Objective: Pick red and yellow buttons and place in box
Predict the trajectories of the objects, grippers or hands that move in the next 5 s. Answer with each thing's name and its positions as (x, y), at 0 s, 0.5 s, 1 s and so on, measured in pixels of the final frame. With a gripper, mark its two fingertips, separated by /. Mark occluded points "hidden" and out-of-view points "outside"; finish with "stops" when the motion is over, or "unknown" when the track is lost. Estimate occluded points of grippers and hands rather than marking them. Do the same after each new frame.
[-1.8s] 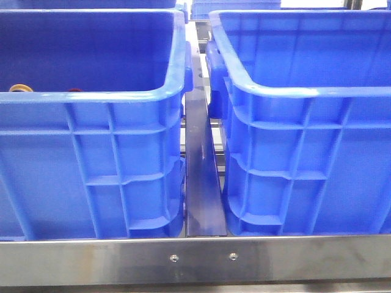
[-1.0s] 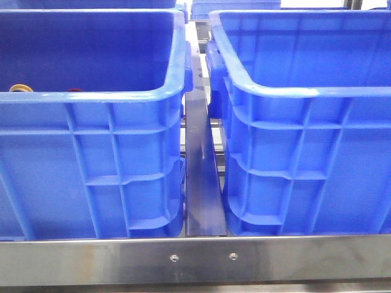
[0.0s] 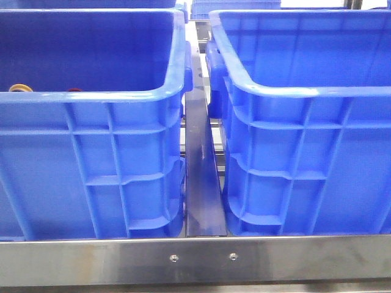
red mushroom push button: (70, 99) (70, 99) (70, 99) (70, 99) hidden (71, 93) (44, 29) hidden (160, 0) (162, 0) (164, 1)
left gripper: outside outside outside (40, 99)/(79, 93) (52, 116)/(80, 109) (54, 103)/(72, 96) (22, 42)/(39, 31) outside outside outside outside

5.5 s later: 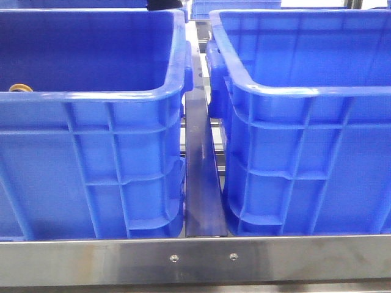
red mushroom push button: (166, 1) (166, 1) (166, 1) (165, 1) (165, 0) (182, 1) (216, 5) (263, 24) (290, 45) (317, 67) hidden

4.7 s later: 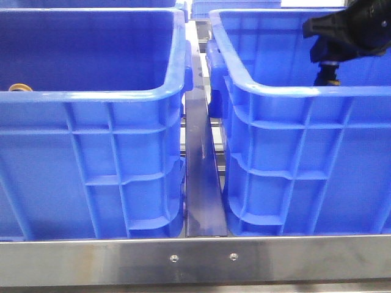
red mushroom push button: (327, 76) hidden hidden hidden (316, 87) stops
left gripper: outside outside outside outside outside outside outside outside outside (0, 64)/(30, 58) (0, 84)/(31, 78)
right gripper: (313, 59)/(334, 60) (306, 67)/(329, 69) (299, 76)/(325, 79) (296, 80)/(334, 83) (307, 45)/(346, 47) outside outside outside outside outside outside

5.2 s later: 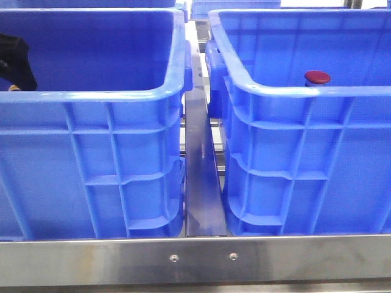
yellow mushroom push button: (18, 96) (18, 96) (9, 51) hidden hidden hidden hidden hidden hidden hidden hidden
left gripper: (0, 98)/(32, 92) (0, 116)/(24, 110) (0, 65)/(7, 58) outside outside outside outside outside outside outside outside

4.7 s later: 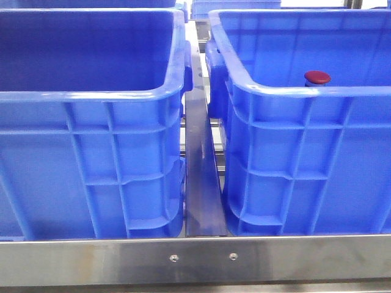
yellow mushroom push button: hidden hidden hidden hidden (373, 74) (379, 87) hidden hidden (374, 85) stops
right gripper: outside outside outside outside (357, 60)/(380, 62) (363, 78)/(386, 79) (353, 79)/(380, 82) (349, 79)/(386, 83) (366, 45)/(390, 48) outside outside

